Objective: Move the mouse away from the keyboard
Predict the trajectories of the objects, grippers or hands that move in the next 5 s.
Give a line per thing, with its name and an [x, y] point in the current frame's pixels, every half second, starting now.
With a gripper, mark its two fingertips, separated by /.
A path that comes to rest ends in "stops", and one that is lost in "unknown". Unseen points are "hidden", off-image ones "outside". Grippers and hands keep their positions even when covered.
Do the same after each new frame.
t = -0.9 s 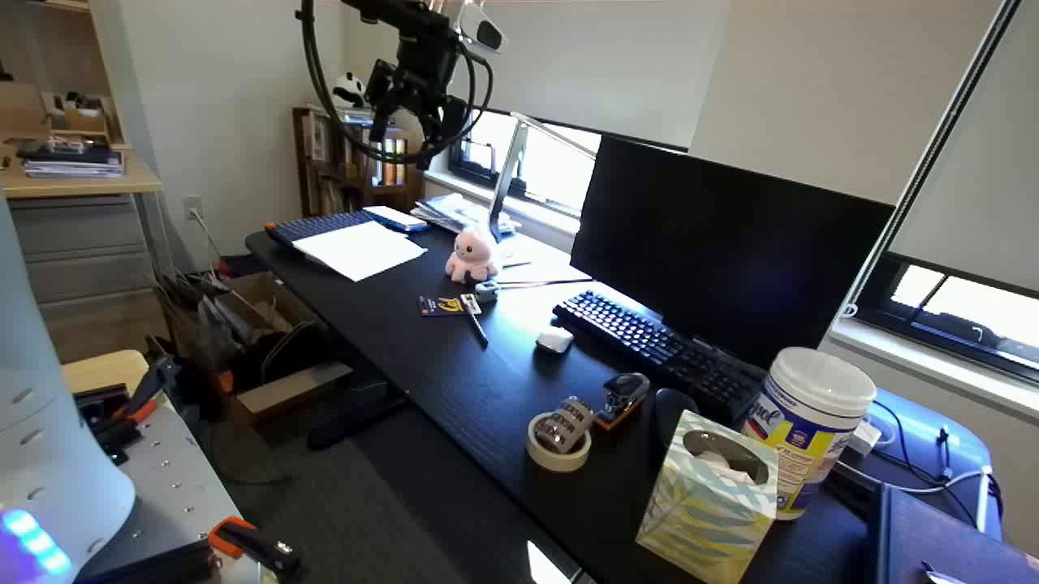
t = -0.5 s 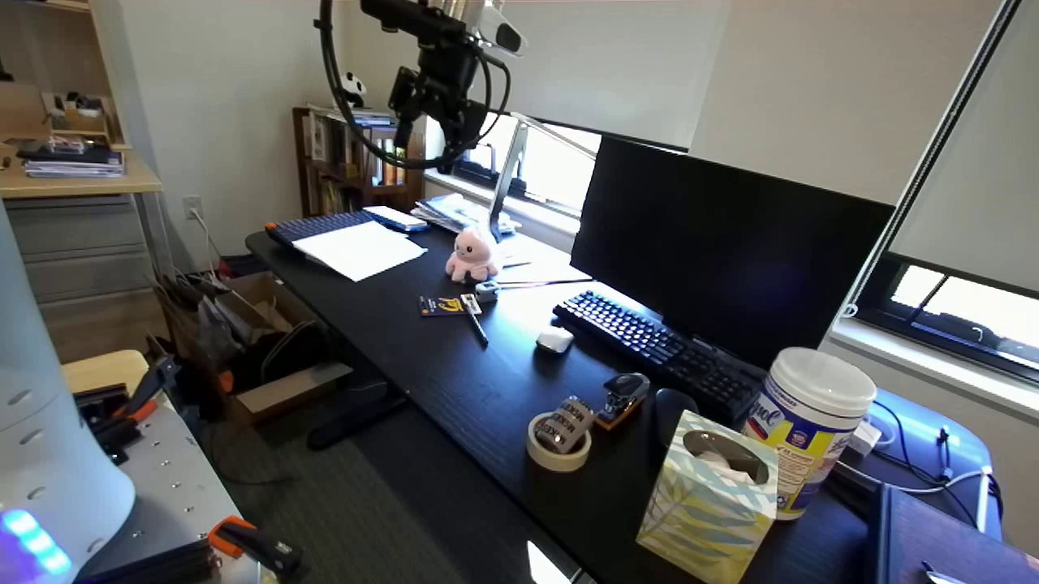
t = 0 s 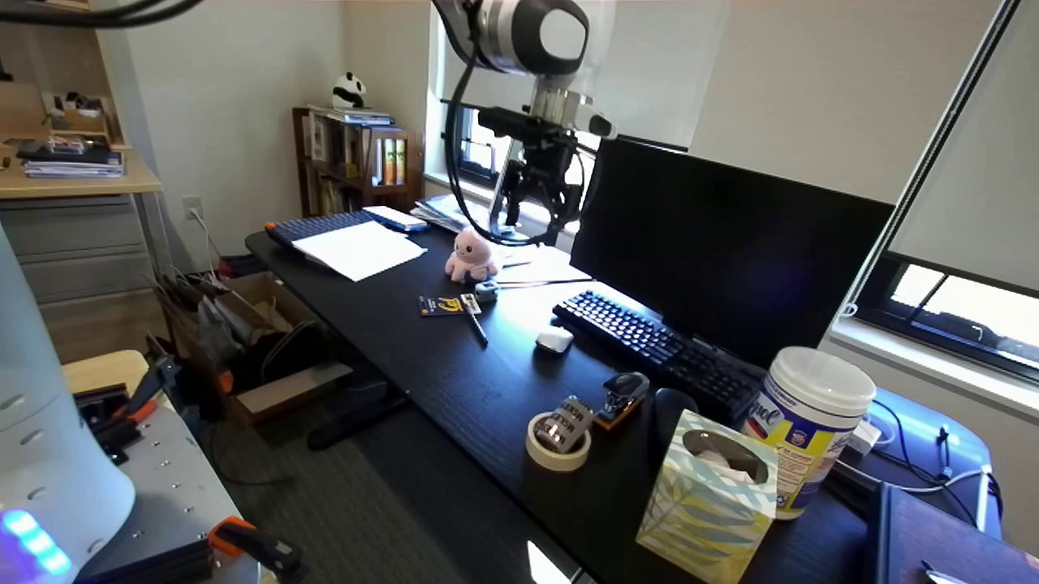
white computer mouse: [555, 339] [555, 339] [555, 339] [555, 339] [555, 339] [555, 339] [557, 341] [558, 339] [550, 290] [541, 252] [531, 245]
gripper: [547, 246]/[512, 228] [572, 280]/[539, 263] [577, 287]/[544, 271] [589, 319]/[556, 301] [577, 329]/[544, 311] [574, 339]/[540, 322] [577, 344]/[551, 333] [577, 341]/[554, 333] [560, 280]/[533, 276] [560, 256]/[533, 254] [548, 247]/[522, 247]

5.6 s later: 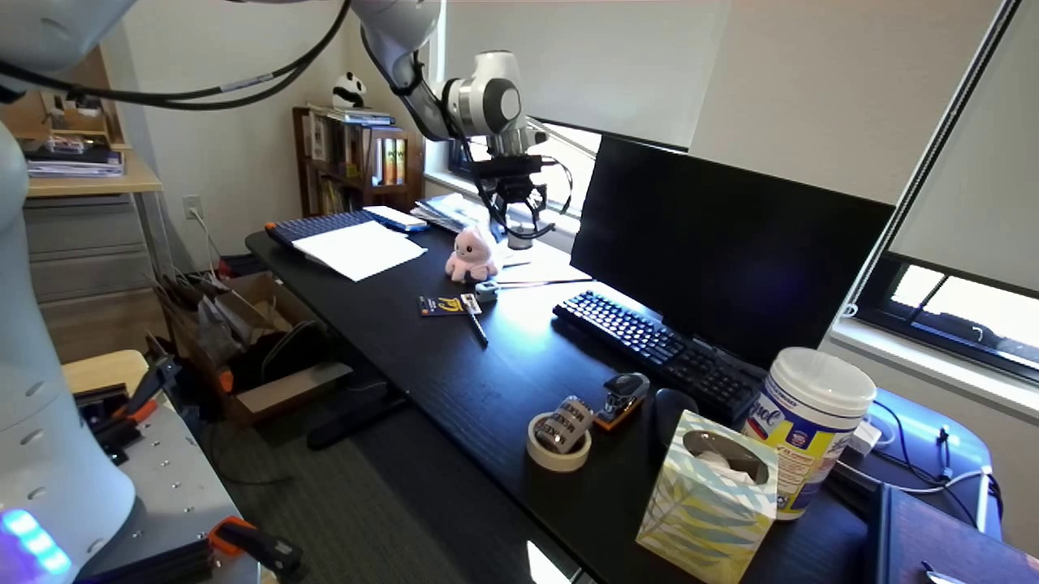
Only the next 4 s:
white computer mouse: [519, 237] [497, 236] [430, 219] [411, 228] [396, 261] [399, 272] stops
gripper: [535, 231]/[509, 233] [515, 231]/[490, 232] [444, 215]/[420, 219] [424, 221]/[399, 225] [405, 257]/[382, 261] [404, 271]/[386, 278] [405, 262]/[382, 272] [425, 224]/[395, 236] [446, 206]/[407, 215]

